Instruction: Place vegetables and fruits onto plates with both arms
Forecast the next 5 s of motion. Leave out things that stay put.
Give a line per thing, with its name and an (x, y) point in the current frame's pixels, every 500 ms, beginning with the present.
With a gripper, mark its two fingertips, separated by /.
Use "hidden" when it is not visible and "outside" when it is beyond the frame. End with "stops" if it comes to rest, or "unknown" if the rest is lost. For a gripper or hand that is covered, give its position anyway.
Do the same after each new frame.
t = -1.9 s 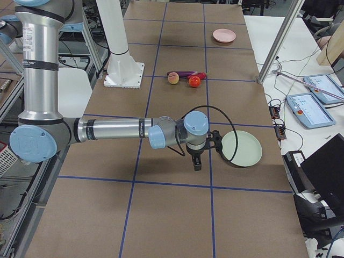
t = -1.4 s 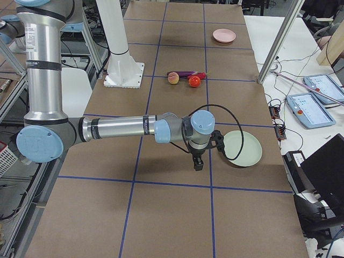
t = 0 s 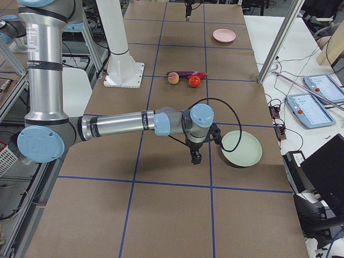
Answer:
purple eggplant: (182, 74) (182, 74) (182, 74) (182, 74) (182, 74) (182, 74) (193, 59) (207, 40) (215, 26) (220, 24) (224, 24)
robot's left gripper: (186, 20)/(186, 23) (182, 47)/(181, 52) (180, 63)/(179, 69) (181, 67)/(180, 74) (183, 71)/(183, 77) (183, 74)/(183, 78) (193, 65)/(194, 67) (206, 42)/(207, 44) (215, 26)/(216, 28) (219, 24)/(220, 26) (224, 25)/(225, 27)
robot's right gripper: (188, 144)/(193, 161) (187, 145)/(192, 162) (187, 144)/(192, 161) (187, 144)/(192, 161) (187, 144)/(192, 161) (186, 144)/(192, 160) (188, 138)/(194, 154) (193, 116)/(197, 131) (193, 86)/(192, 98) (193, 75)/(191, 86) (196, 75)/(194, 85)

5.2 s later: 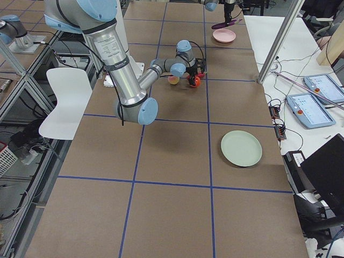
purple eggplant: (225, 25) (225, 25) (224, 27) (223, 29) (223, 31) stops
red chili pepper: (197, 76) (197, 76) (197, 76) (197, 76) (197, 76) (197, 76) (197, 76) (197, 76) (197, 76) (200, 72) (208, 62)
red pomegranate: (195, 81) (195, 81) (202, 82) (210, 82) (220, 88) (240, 115) (244, 131) (245, 144) (247, 153) stops
robot's left gripper: (225, 25)/(226, 27) (225, 25)/(226, 28) (224, 26)/(225, 28) (222, 30)/(223, 33) (222, 31)/(223, 35) (226, 29)/(229, 36) (218, 43)/(223, 49) (203, 60)/(209, 66) (195, 69)/(201, 76) (193, 73)/(198, 79) (197, 74)/(199, 76)
robot's right gripper: (196, 75)/(194, 85) (197, 76)/(195, 85) (196, 78)/(194, 86) (201, 75)/(198, 84) (224, 84)/(222, 93) (241, 112)/(240, 121) (251, 131)/(250, 141) (250, 144)/(248, 154) (248, 146)/(247, 158) (248, 136)/(247, 149) (239, 118)/(237, 131)

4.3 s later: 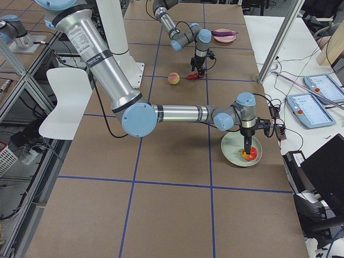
red chili pepper: (197, 76) (205, 65) (213, 55) (221, 46) (224, 40) (227, 35) (226, 37) stops
robot's left gripper: (193, 72)/(199, 79) (194, 76)/(197, 78) (207, 64)/(209, 66) (219, 45)/(220, 47) (223, 35)/(224, 37) (224, 34)/(225, 36) (225, 31)/(226, 37) (225, 31)/(227, 38) (225, 32)/(227, 39) (222, 31)/(225, 38) (217, 28)/(220, 34)
robot's right gripper: (249, 141)/(248, 153) (244, 126)/(243, 138) (224, 104)/(222, 117) (204, 85)/(200, 96) (191, 77)/(187, 89) (184, 76)/(180, 87) (176, 76)/(172, 87) (171, 74)/(168, 85) (172, 72)/(169, 82) (173, 71)/(170, 81) (175, 72)/(171, 82)

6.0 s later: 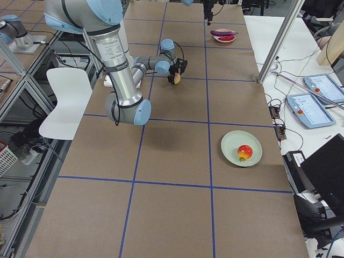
yellow-pink peach: (174, 78) (186, 80) (203, 84) (218, 93) (230, 118) (234, 136) (231, 146) (231, 147) (233, 146) stops
robot's left gripper: (205, 21)/(208, 26) (203, 20)/(206, 25) (198, 16)/(199, 21) (193, 9)/(192, 14) (191, 6)/(189, 12) (192, 6)/(190, 11) (192, 6)/(190, 12) (191, 5)/(189, 11) (190, 2)/(188, 7) outside/(189, 0) outside
robot's right gripper: (177, 74)/(173, 83) (179, 70)/(176, 79) (196, 68)/(192, 77) (222, 89)/(221, 99) (236, 119)/(236, 129) (237, 130)/(236, 139) (240, 132)/(239, 143) (245, 126)/(243, 140) (227, 130)/(227, 146) (199, 137)/(198, 154) (191, 140)/(191, 157)

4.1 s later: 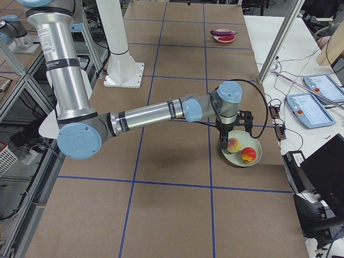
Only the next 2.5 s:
robot's left gripper: (190, 0)/(188, 6) outside outside stops
robot's right gripper: (218, 133)/(218, 149) (194, 138)/(194, 156) (191, 139)/(192, 157) stops

